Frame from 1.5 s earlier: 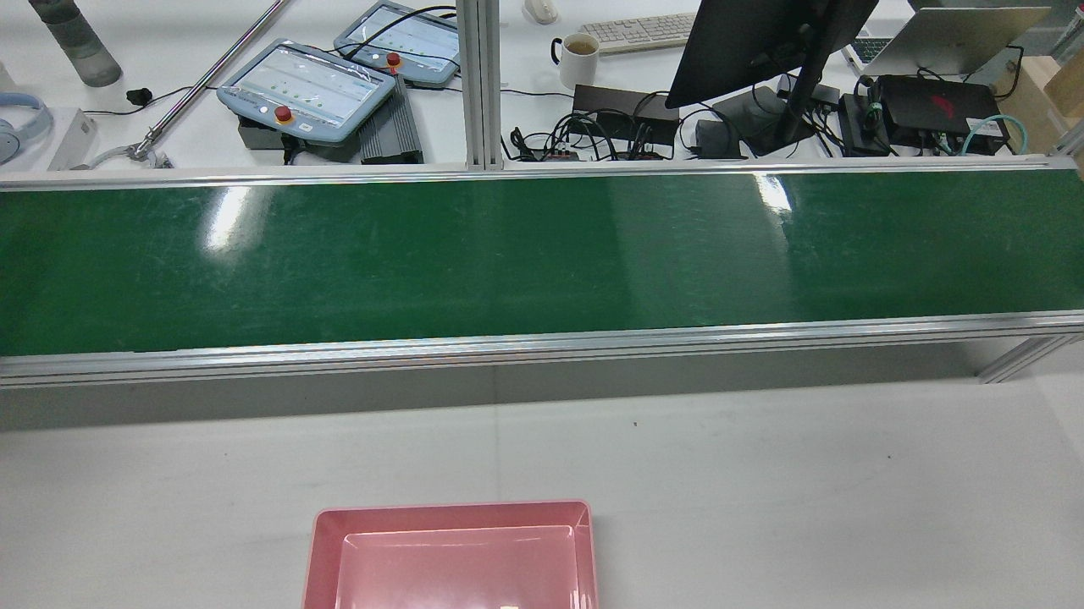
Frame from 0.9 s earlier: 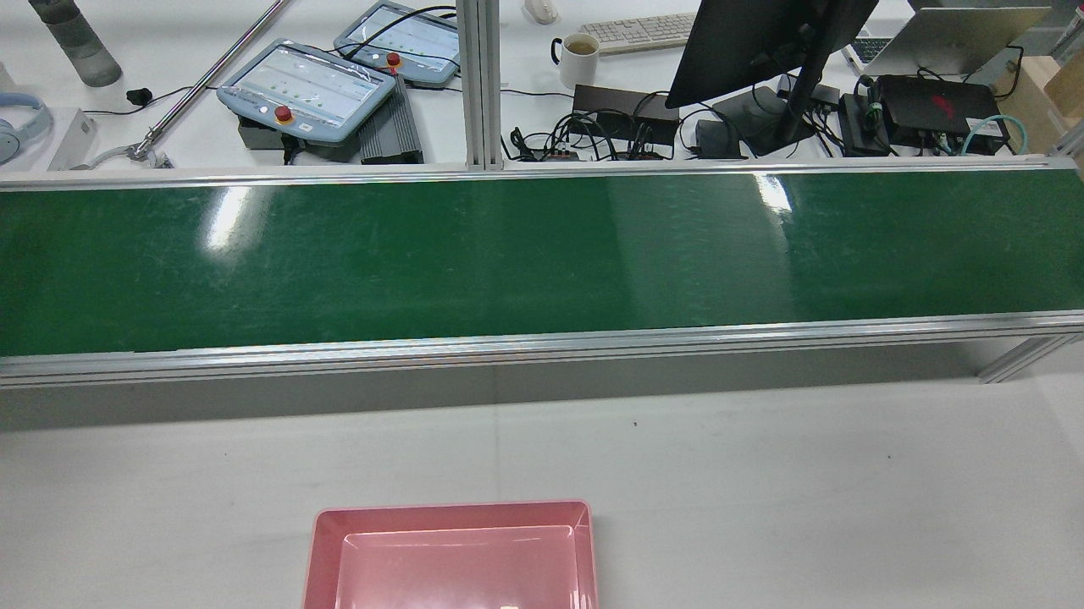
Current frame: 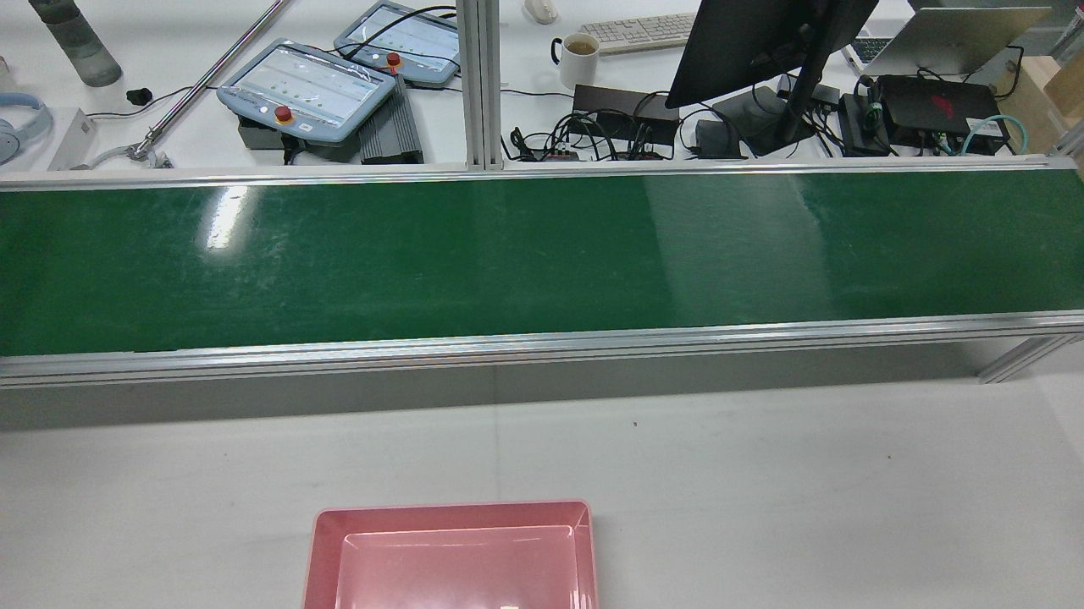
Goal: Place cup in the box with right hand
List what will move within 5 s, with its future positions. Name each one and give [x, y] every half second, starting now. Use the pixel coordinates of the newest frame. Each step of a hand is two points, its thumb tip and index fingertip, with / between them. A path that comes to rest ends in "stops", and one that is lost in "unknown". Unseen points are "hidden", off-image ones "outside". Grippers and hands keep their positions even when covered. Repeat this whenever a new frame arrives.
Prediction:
light blue plastic cup: hidden hidden hidden hidden hidden hidden hidden [1, 259] [8, 249] [24, 241] [41, 233]
robot's right hand: outside outside outside outside outside outside outside outside outside outside [988, 74]

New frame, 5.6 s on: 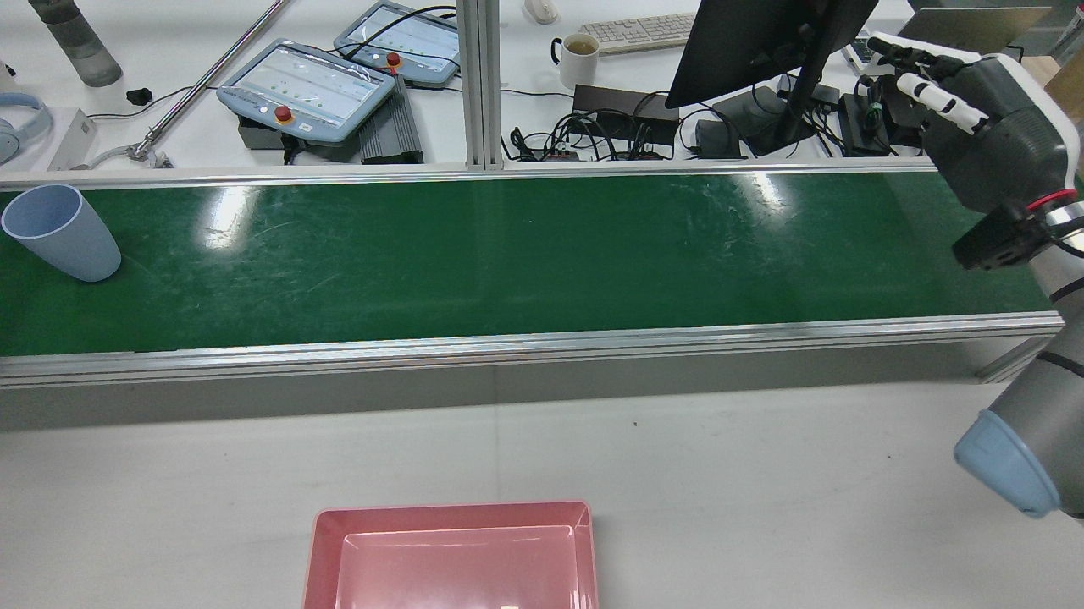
light blue plastic cup: [61, 232] [104, 230] [143, 228] [170, 228] [200, 226] [233, 225] [267, 224] [300, 223] [334, 223] [368, 222] [385, 222]
right five-fingered robot hand: [899, 80]/[867, 42] [748, 114]/[718, 70] [672, 121]/[647, 75] [641, 118]/[635, 77] [627, 137]/[637, 84] [636, 162]/[639, 98] [644, 188]/[640, 113] [652, 210]/[642, 125] stops

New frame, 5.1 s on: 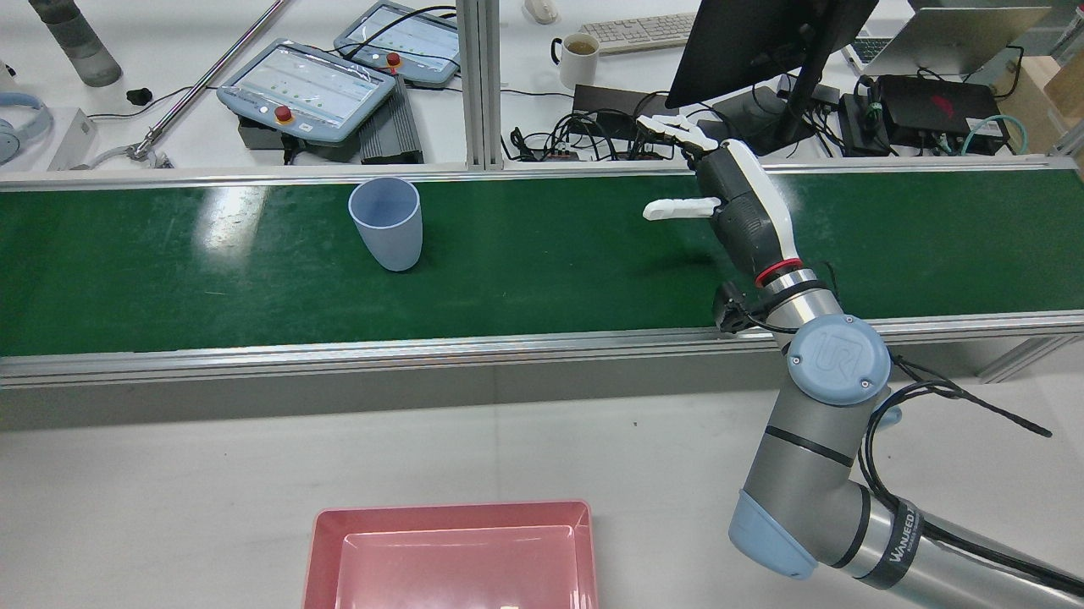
light blue plastic cup: [388, 222] [430, 220] [451, 218] [487, 218] [520, 218] [542, 217] [570, 217] [580, 216] [614, 212] [623, 217] [575, 256]
right five-fingered robot hand: [644, 213]/[639, 118] [640, 212]/[629, 119] [637, 220]/[631, 130] [627, 223]/[619, 133] [618, 226]/[608, 135] [614, 235]/[605, 143] [606, 244]/[600, 147] [600, 242]/[599, 149] [600, 235]/[595, 161] [585, 235]/[581, 179] [535, 286]/[520, 222]

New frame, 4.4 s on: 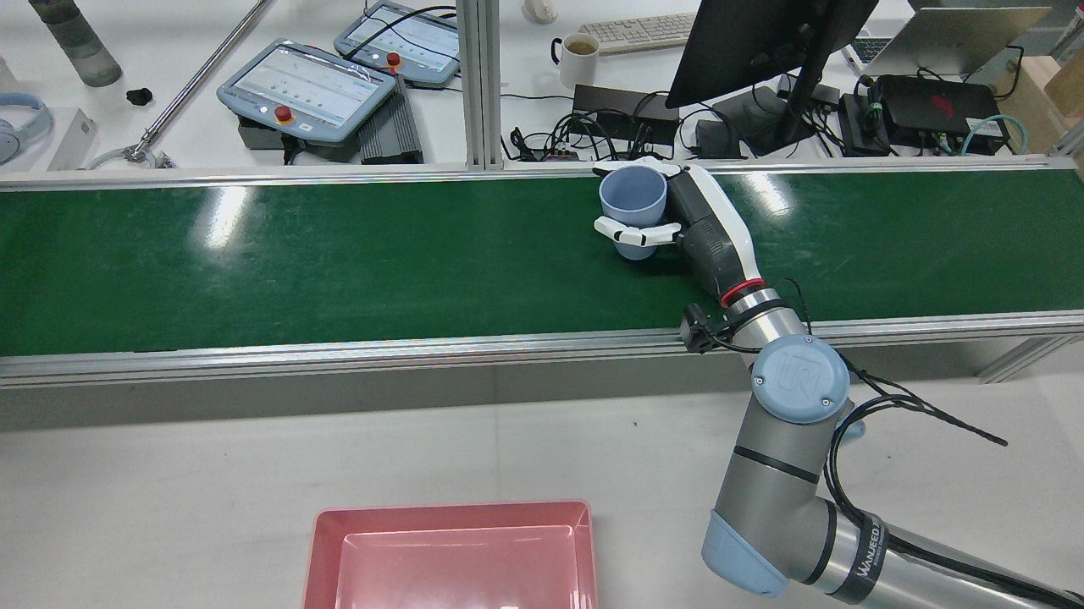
light blue plastic cup: [633, 208] [585, 247] [537, 286] [503, 338] [489, 412] [476, 484] [465, 505] [431, 549] [397, 594] [362, 606] [357, 606]
right five-fingered robot hand: [596, 223]/[594, 169] [546, 275]/[533, 213] [496, 326]/[472, 256] [462, 387]/[429, 312] [452, 465]/[414, 389] [442, 541]/[400, 462] [446, 541]/[400, 426] [458, 525]/[419, 425] [470, 508]/[438, 425] [660, 252]/[618, 178] [803, 153]/[765, 64]

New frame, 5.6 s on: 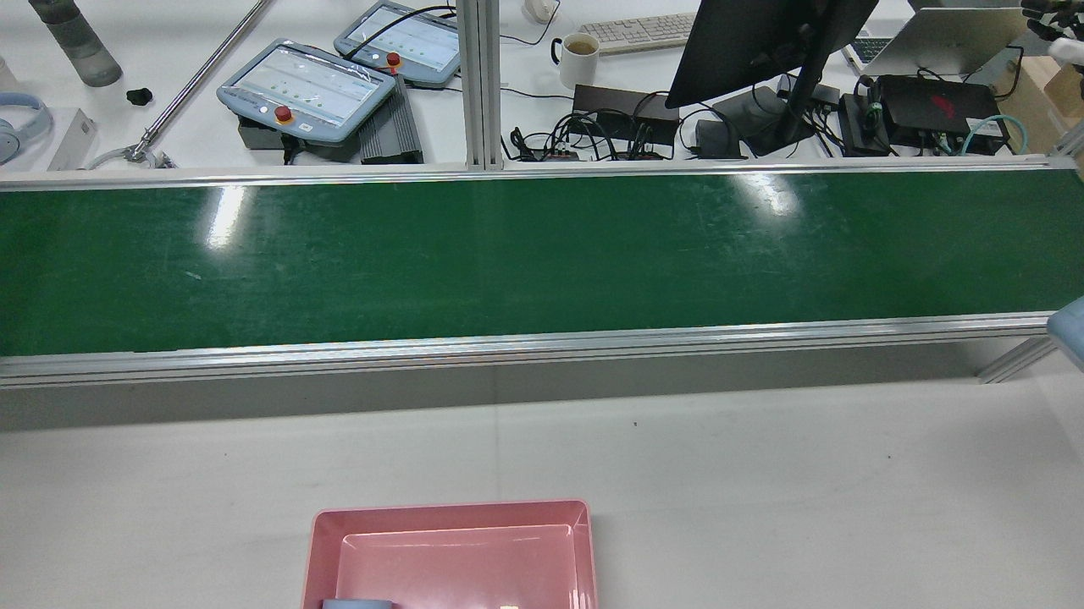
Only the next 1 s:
robot's right hand: [1066, 26] outside outside

